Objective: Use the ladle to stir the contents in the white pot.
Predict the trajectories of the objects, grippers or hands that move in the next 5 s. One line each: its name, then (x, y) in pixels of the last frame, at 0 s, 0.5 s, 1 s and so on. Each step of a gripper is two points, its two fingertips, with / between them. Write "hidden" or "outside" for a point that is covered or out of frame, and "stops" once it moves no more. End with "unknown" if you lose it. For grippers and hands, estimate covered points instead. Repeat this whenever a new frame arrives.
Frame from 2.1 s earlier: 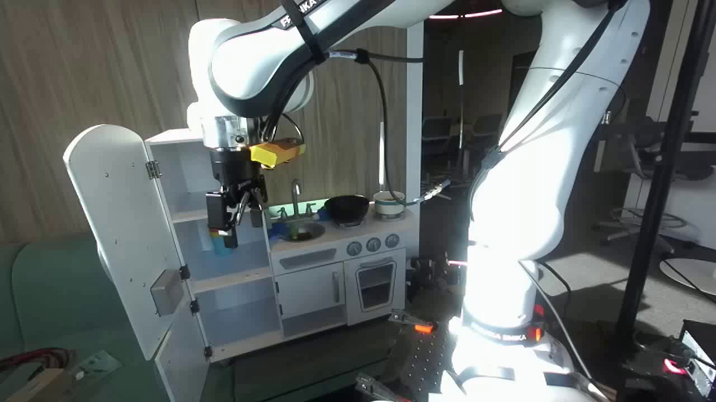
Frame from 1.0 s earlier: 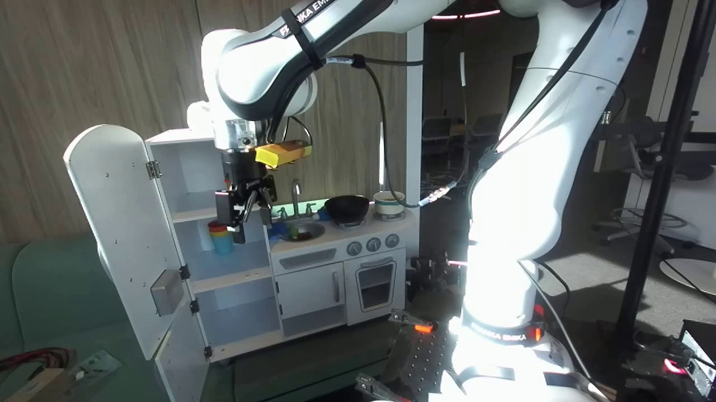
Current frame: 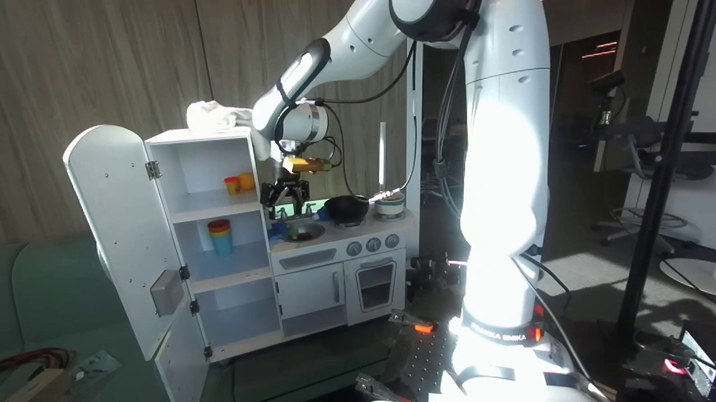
gripper: (298, 214)/(273, 219) (298, 216)/(273, 216) (298, 217)/(274, 218) (312, 221)/(295, 231) (314, 223)/(306, 239) (297, 204)/(291, 223) (290, 216)/(283, 235) (285, 224)/(278, 243) (286, 224)/(278, 242) (281, 233)/(278, 241) (281, 233)/(280, 235)

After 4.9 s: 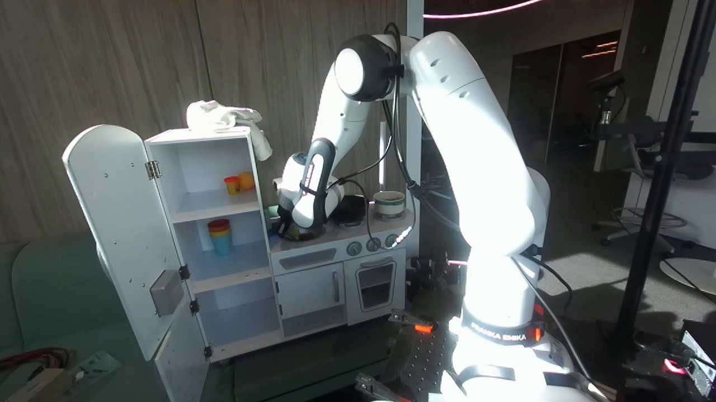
small metal ladle: (291, 234) (295, 227) (303, 204) (318, 178) (349, 155) (373, 153) (380, 159) (383, 171) (383, 181) stops
gripper: (281, 235)/(280, 236) (283, 223)/(282, 224) (289, 193)/(289, 194) (306, 164)/(304, 165) (342, 140)/(340, 141) (369, 137)/(368, 137) (379, 142)/(377, 142) (383, 156)/(381, 156) (383, 167)/(381, 168) stops

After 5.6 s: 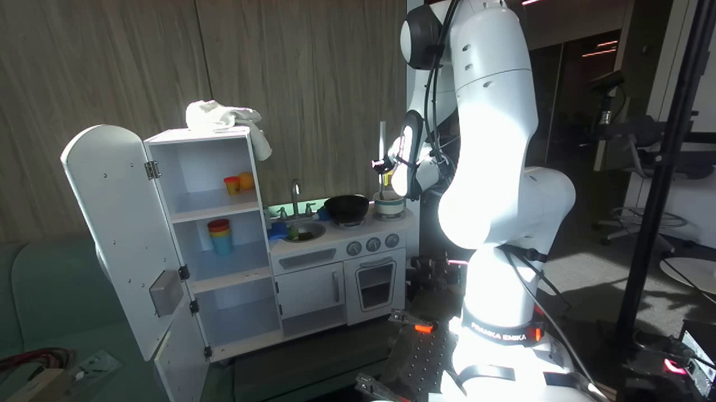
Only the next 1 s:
gripper: (380, 173)/(378, 173) (369, 175)/(368, 175) (366, 178)/(365, 178)

